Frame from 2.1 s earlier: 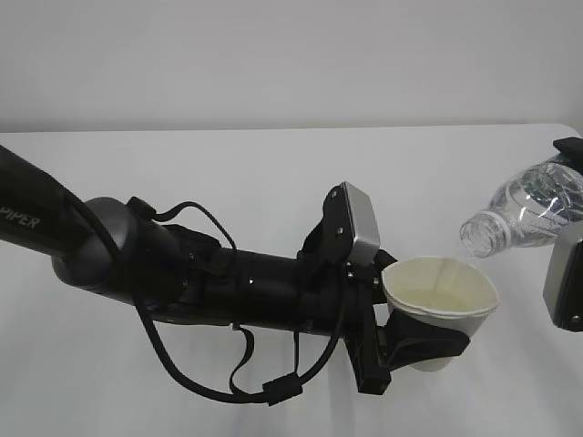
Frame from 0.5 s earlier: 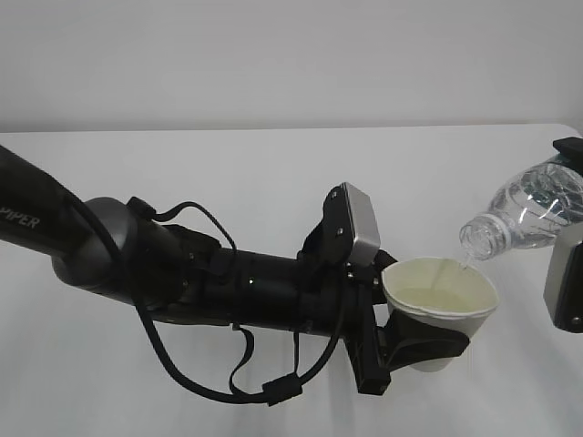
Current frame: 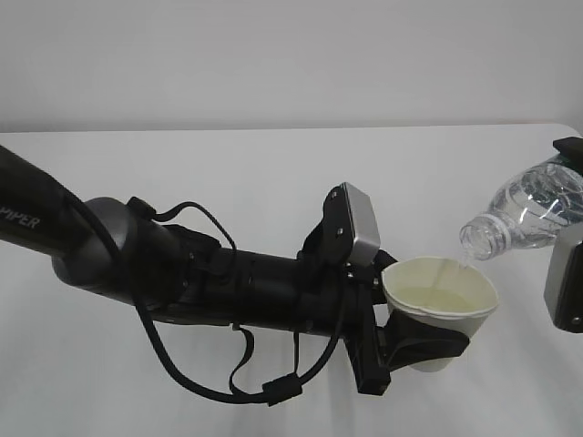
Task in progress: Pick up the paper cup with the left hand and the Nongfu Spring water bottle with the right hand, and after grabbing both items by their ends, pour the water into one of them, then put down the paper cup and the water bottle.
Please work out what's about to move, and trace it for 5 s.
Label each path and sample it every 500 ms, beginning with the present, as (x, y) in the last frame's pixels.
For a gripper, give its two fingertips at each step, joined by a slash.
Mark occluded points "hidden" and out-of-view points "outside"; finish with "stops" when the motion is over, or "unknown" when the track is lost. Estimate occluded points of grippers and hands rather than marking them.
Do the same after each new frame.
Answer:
white paper cup: (438, 310) (438, 310) (438, 311) (438, 311) (438, 309) (440, 290) (440, 280) (438, 278) (437, 271) (436, 266) (436, 265)
clear water bottle with green label: (558, 199) (558, 199) (558, 200) (558, 200) (558, 197) (560, 191) (565, 175) (571, 160) (577, 157) (580, 157) (573, 168)
robot's left gripper: (454, 303)/(471, 343) (454, 303)/(471, 343) (453, 303)/(470, 343) (453, 303)/(470, 343) (453, 303)/(470, 344) (458, 277)/(477, 316) (456, 271)/(476, 309) (450, 265)/(471, 300) (449, 262)/(471, 296) (450, 256)/(473, 289) (450, 255)/(473, 288)
robot's right gripper: (552, 188)/(560, 143) (552, 188)/(560, 143) (553, 188)/(560, 143) (553, 188)/(560, 143) (553, 187)/(561, 143) (549, 188)/(566, 142) (542, 183)/(574, 140) (540, 169)/(581, 131) (539, 162)/outside (565, 136)/outside (562, 137)/outside

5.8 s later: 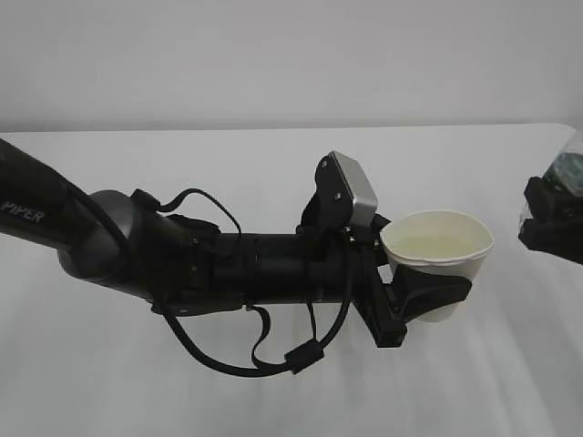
white paper cup: (436, 263) (436, 263) (436, 262) (435, 259) (435, 256) (435, 256) (435, 256) (435, 256) (435, 256) (435, 256) (431, 252)
clear water bottle with green label: (563, 186) (540, 195) (515, 190) (507, 183) (507, 184) (507, 188) (507, 189) (506, 190) (499, 196) (491, 201) (490, 202)
robot's right gripper: (529, 193)/(571, 192) (494, 214)/(532, 215) (473, 205)/(507, 206) (467, 196)/(501, 197) (467, 196)/(501, 197) (468, 203)/(502, 204) (467, 203)/(503, 205) (464, 202)/(507, 204) (464, 212)/(511, 213) (457, 233)/(504, 232) (475, 224)/(526, 224)

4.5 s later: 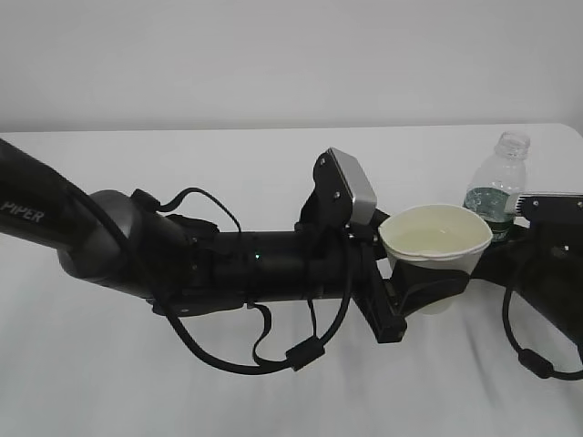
white paper cup: (435, 256) (430, 251) (407, 225) (358, 196) (290, 197) (221, 199) (161, 197) (112, 192) (111, 196) (122, 202) (126, 205)
robot's left gripper: (448, 247)/(471, 280) (447, 245)/(471, 278) (412, 215)/(437, 238) (372, 184)/(396, 202) (313, 171)/(334, 184) (235, 186)/(257, 196) (165, 197)/(190, 202) (115, 193)/(144, 193) (112, 191)/(141, 189) (126, 202)/(154, 201) (125, 201)/(165, 201)
robot's right gripper: (458, 233)/(505, 232) (476, 224)/(527, 223) (484, 230)/(537, 224) (488, 226)/(543, 218) (489, 228)/(543, 219) (487, 229)/(540, 219) stops

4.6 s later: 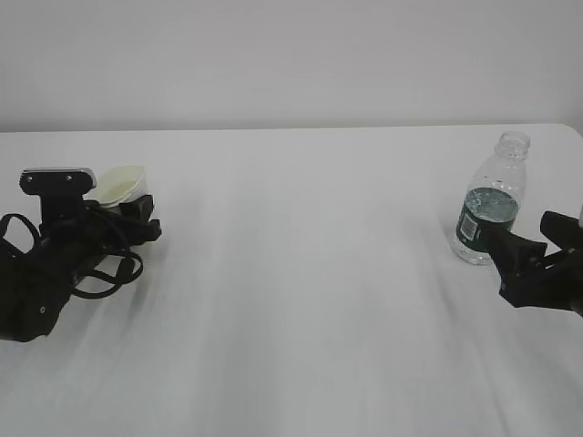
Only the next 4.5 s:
robot's left gripper: (128, 201)/(156, 201) (126, 201)/(167, 201) (120, 205)/(163, 205) (114, 212)/(156, 214) (95, 233)/(139, 235) (92, 199)/(136, 204) (48, 114)/(97, 116) outside/(39, 25) outside outside
robot's right gripper: (484, 230)/(537, 219) (484, 230)/(537, 219) (484, 230)/(537, 219) (484, 230)/(537, 219) (479, 239)/(531, 227) (499, 198)/(555, 184) (508, 99)/(567, 85) (562, 1)/outside outside outside

